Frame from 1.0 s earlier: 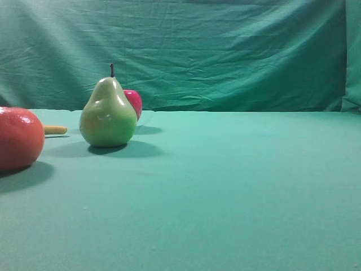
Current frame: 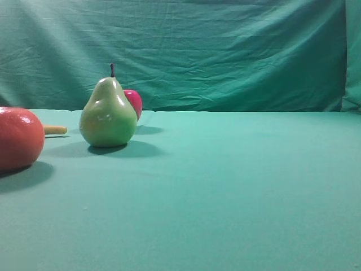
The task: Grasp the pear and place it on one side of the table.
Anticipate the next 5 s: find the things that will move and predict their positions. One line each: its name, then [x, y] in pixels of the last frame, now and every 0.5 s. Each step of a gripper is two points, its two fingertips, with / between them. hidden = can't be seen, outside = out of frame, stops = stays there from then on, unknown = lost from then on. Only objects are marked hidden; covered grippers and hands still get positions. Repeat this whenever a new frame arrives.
green pear: [108, 115] [108, 115] [108, 115] [108, 115] [108, 115] [108, 115] [108, 115] [108, 115] [188, 33] [259, 41] [316, 87]
black robot gripper: outside outside outside outside [252, 26]/[261, 27] [129, 58]/[188, 57] [85, 101]/[153, 94] [83, 123]/[139, 113] [166, 42]/[217, 35] [238, 51]/[281, 44] [296, 99]/[330, 91]

